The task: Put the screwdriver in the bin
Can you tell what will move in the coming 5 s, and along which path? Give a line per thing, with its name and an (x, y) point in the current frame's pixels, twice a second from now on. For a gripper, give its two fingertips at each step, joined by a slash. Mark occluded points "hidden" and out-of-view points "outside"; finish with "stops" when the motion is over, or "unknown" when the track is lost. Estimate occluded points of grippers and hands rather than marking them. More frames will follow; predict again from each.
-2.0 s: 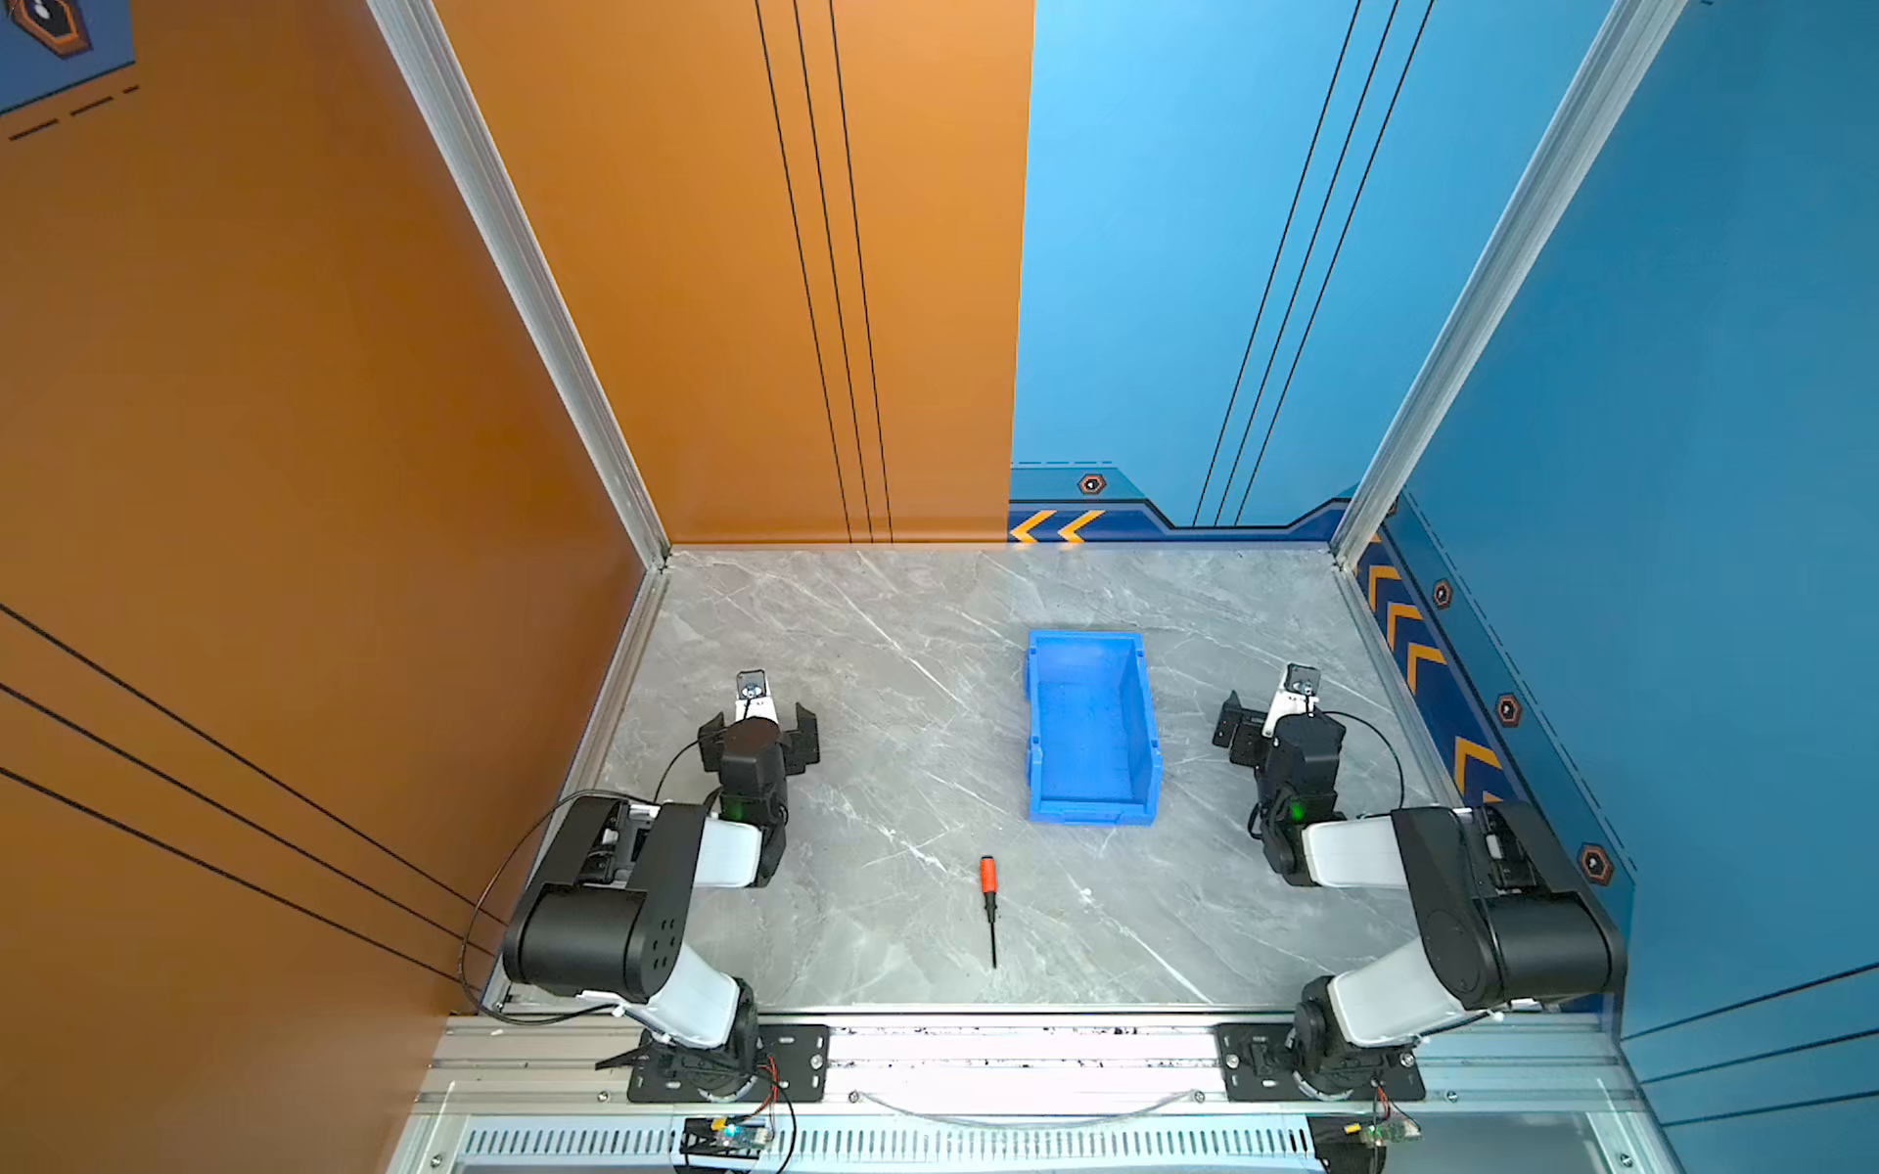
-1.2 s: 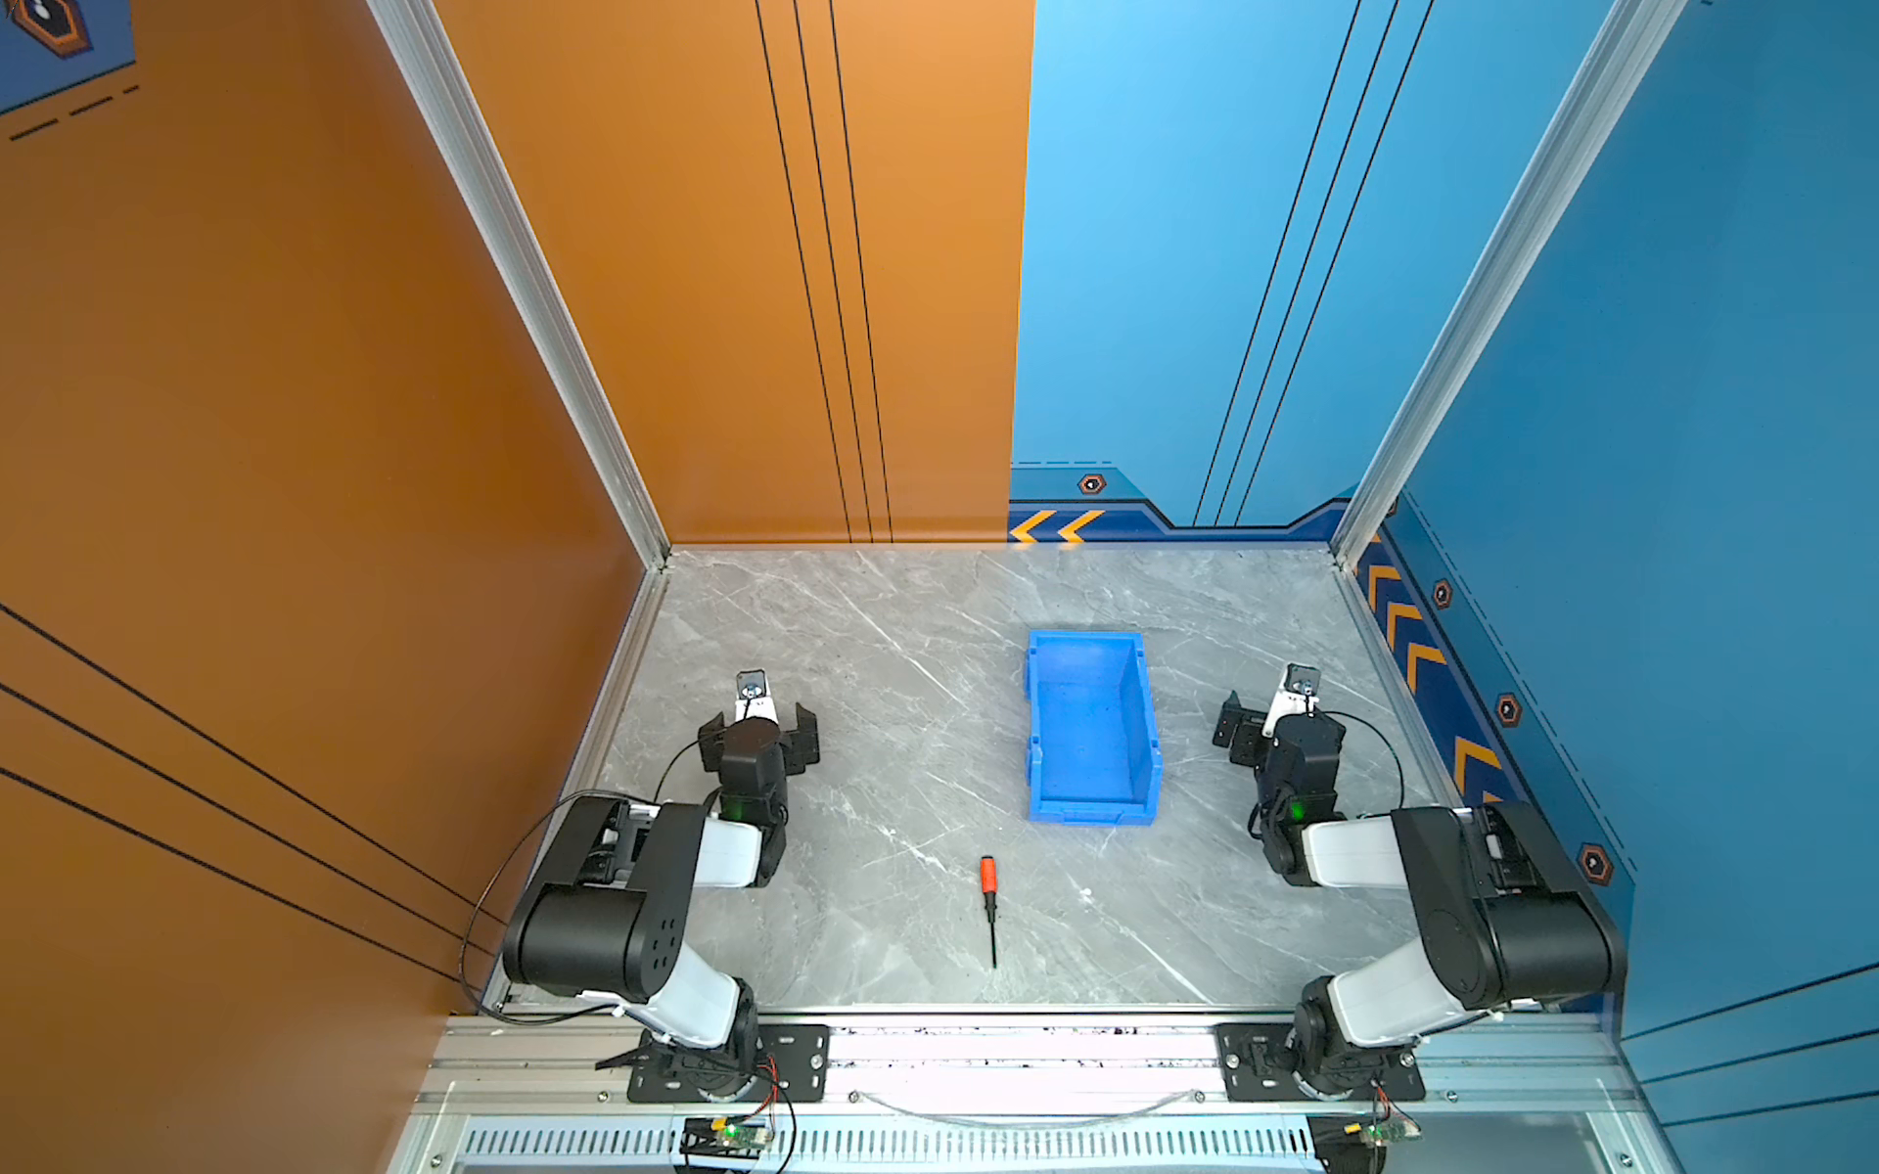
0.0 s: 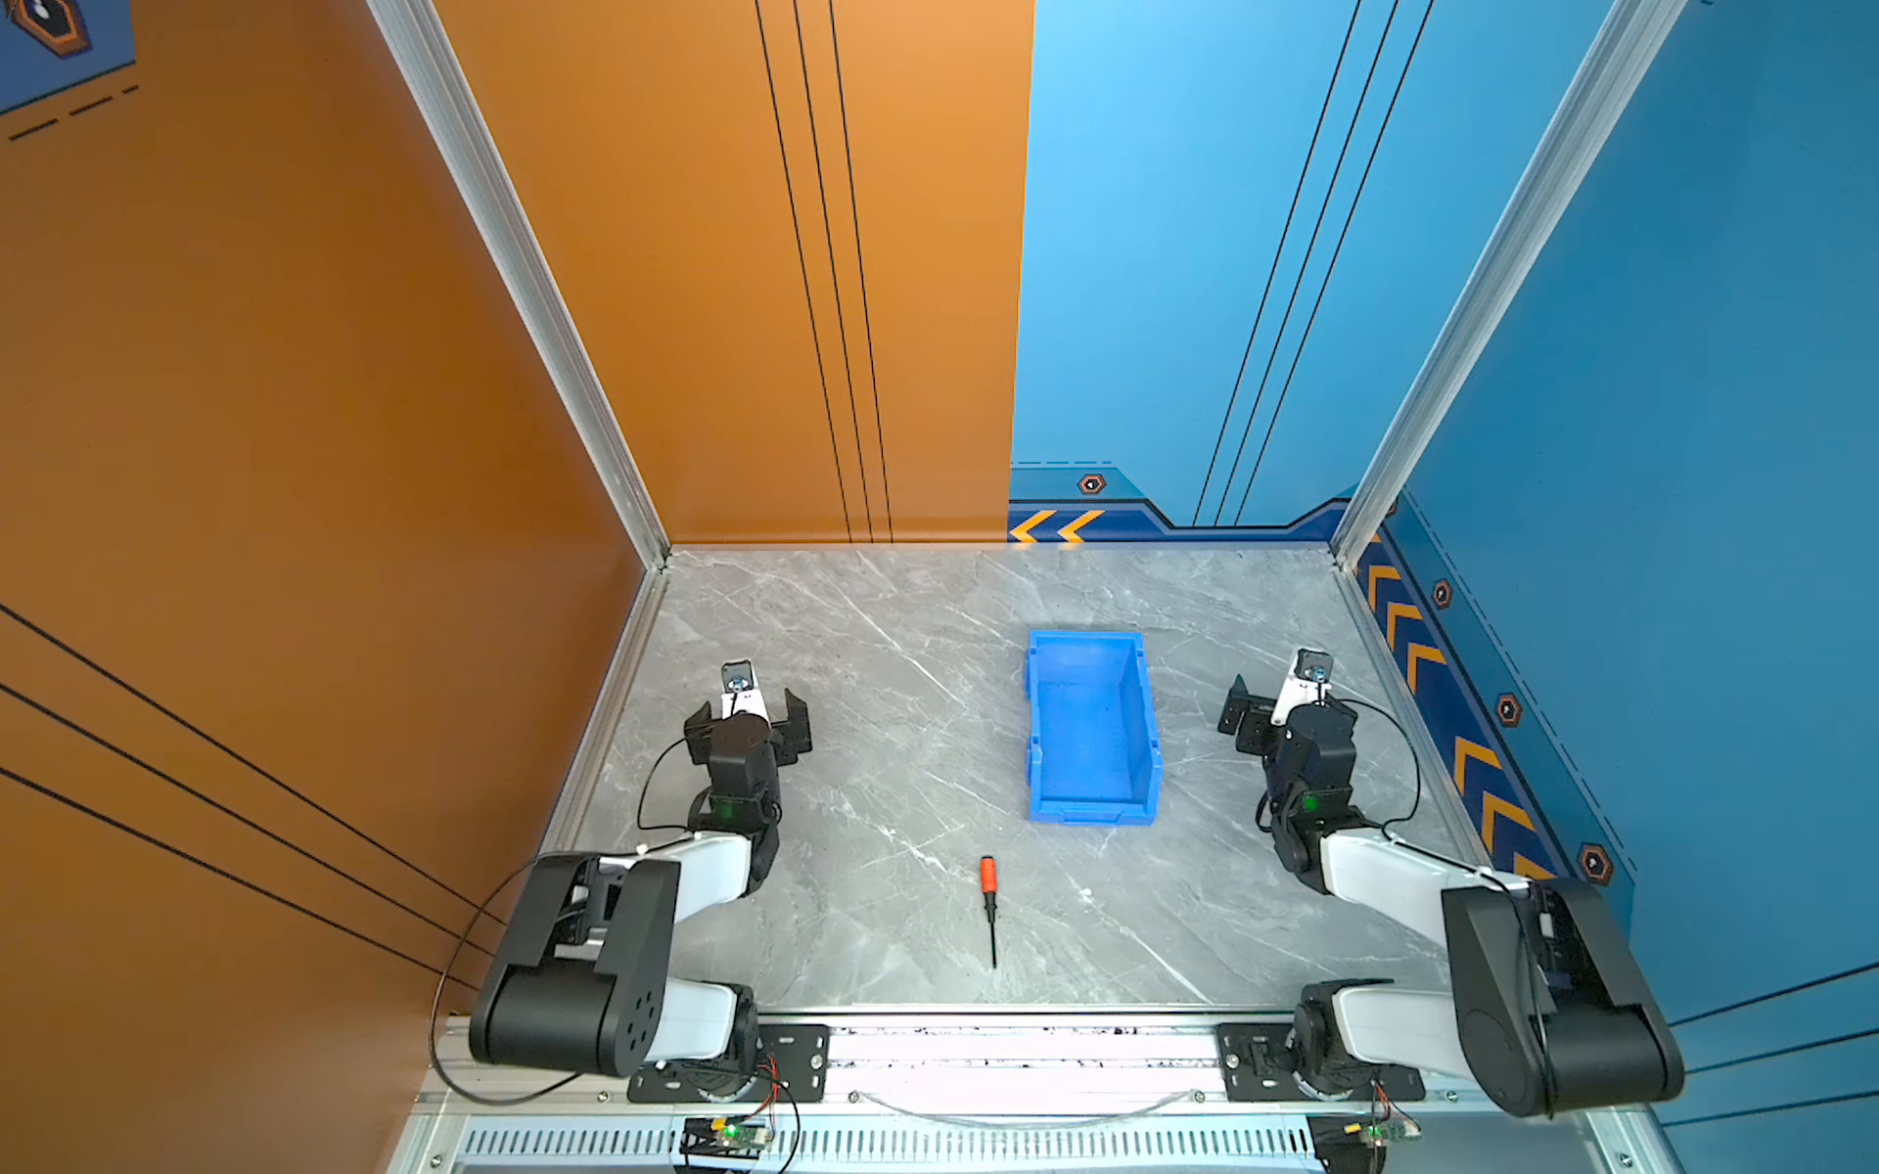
red-handled screwdriver: (989, 907) (989, 907) (989, 907) (989, 907) (989, 907) (989, 907) (989, 907) (989, 907) (989, 907) (991, 888) (1041, 795)
left gripper: (708, 701)/(790, 690) (681, 716)/(775, 690) (725, 747)/(798, 736) (769, 777)/(821, 782) (807, 804)/(843, 821) (821, 816)/(861, 832) (834, 829)/(879, 844) (836, 858)/(886, 876) (832, 866)/(882, 883) (831, 858)/(880, 875) (871, 826)/(919, 840)
right gripper: (1239, 675)/(1321, 693) (1254, 652)/(1342, 678) (1175, 719)/(1240, 729) (1096, 786)/(1138, 781) (1028, 843)/(1053, 827) (1002, 864)/(1033, 852) (976, 884)/(1012, 876) (967, 889)/(1003, 883) (970, 885)/(998, 881) (977, 865)/(1000, 862) (1030, 777)/(1054, 776)

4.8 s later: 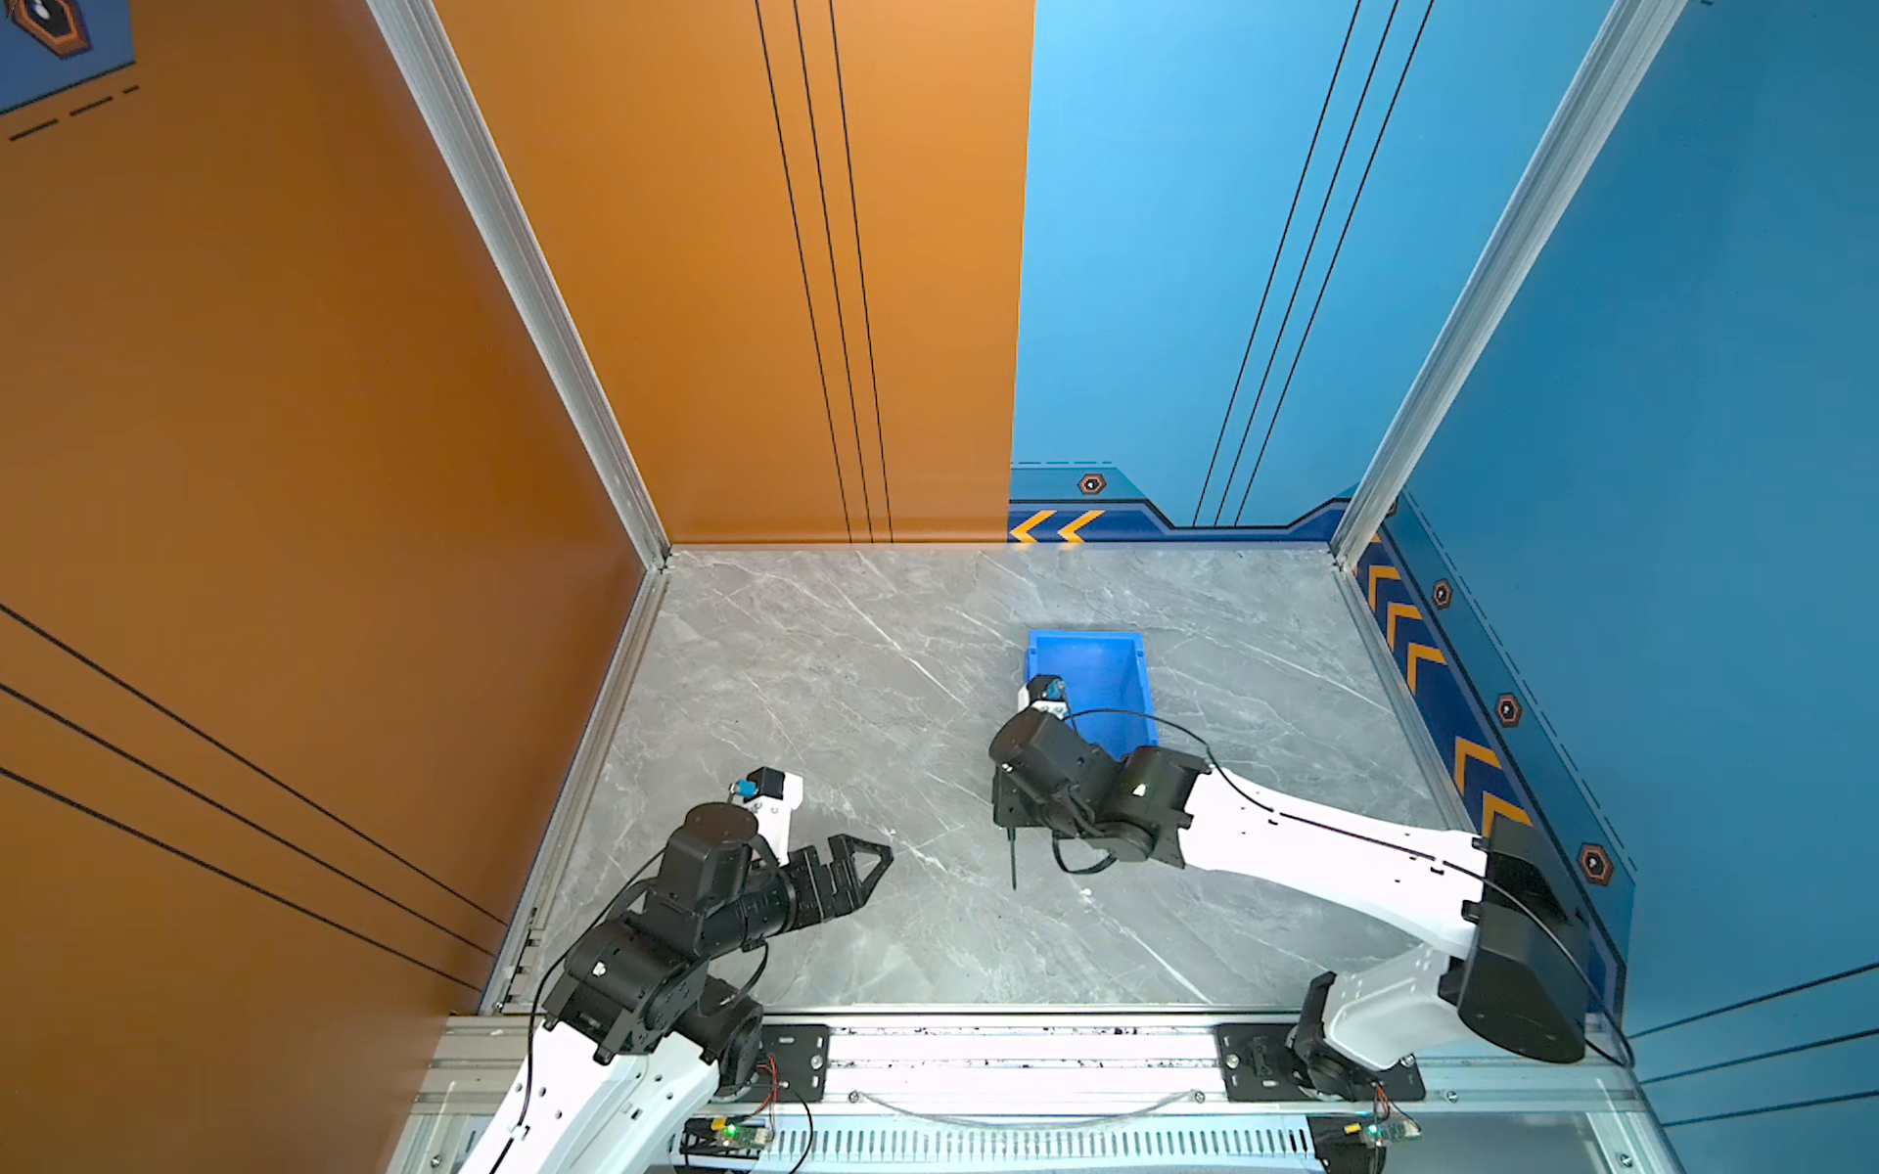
red-handled screwdriver: (1010, 828) (1089, 747) (1093, 729) (1081, 737) (1079, 736) (1077, 734) (1077, 735) (1080, 740) stops
left gripper: (843, 836)/(893, 851) (915, 811)/(960, 823) (970, 797)/(1008, 808) (985, 788)/(1021, 798) (982, 785)/(1017, 794) (981, 784)/(1016, 791) (978, 784)/(1013, 791) (972, 787)/(1007, 795) (961, 792)/(999, 798) (957, 792)/(993, 798) (930, 768)/(957, 765)
right gripper: (998, 810)/(1022, 807) (1077, 727)/(1103, 728) (1079, 706)/(1105, 707) (1069, 713)/(1093, 713) (1067, 715)/(1091, 715) (1066, 713)/(1089, 713) (1064, 715)/(1091, 715) (1063, 719)/(1095, 719) (1063, 722)/(1103, 722) (1066, 714)/(1107, 714) (1090, 675)/(1121, 675)

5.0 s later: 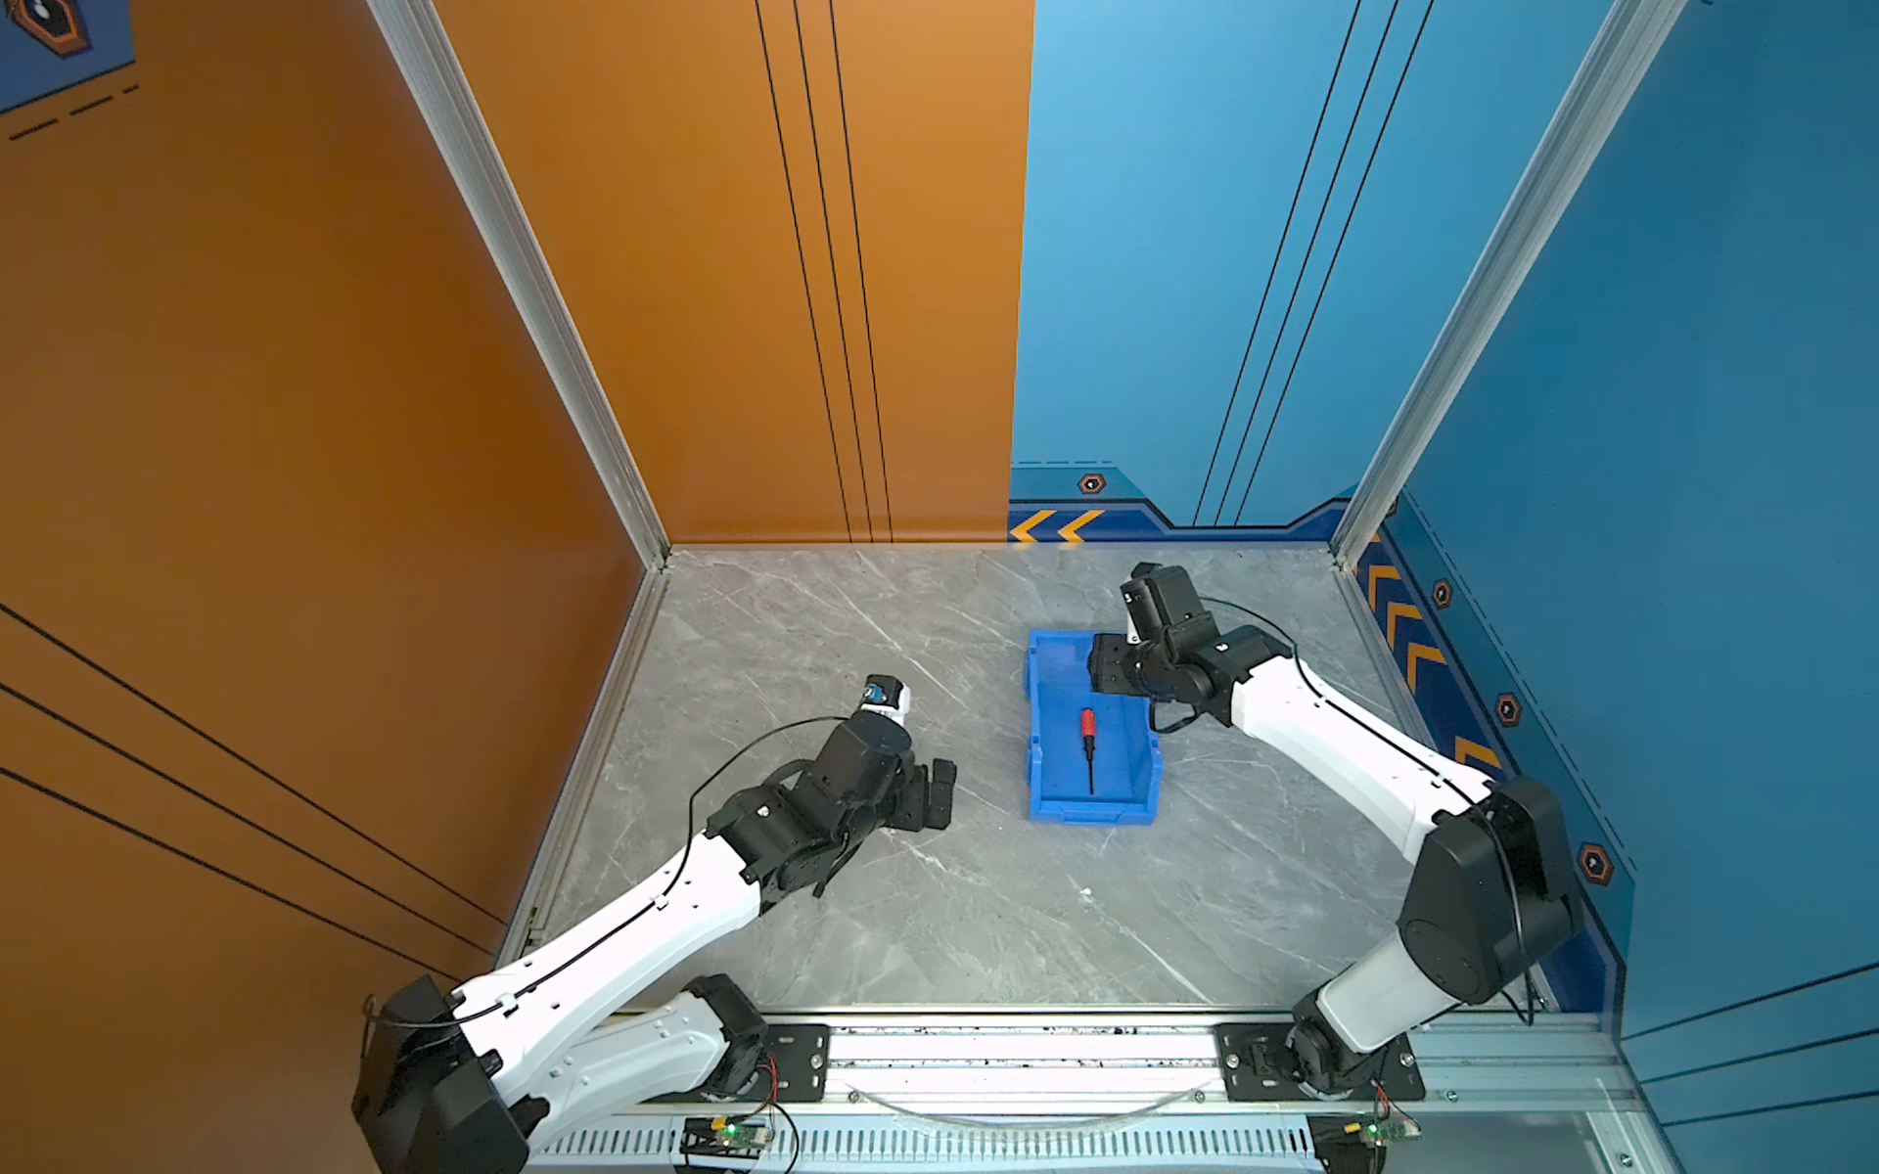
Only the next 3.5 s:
left gripper: (928, 766)/(954, 763) (874, 736)/(900, 733) (828, 710)/(854, 710) (779, 713)/(833, 708) (729, 716)/(812, 705) stops
right gripper: (1092, 672)/(1122, 672) (1153, 681)/(1174, 655) (1224, 693)/(1239, 646) (1224, 699)/(1268, 679) (1224, 706)/(1298, 712) (1221, 699)/(1300, 714) stops

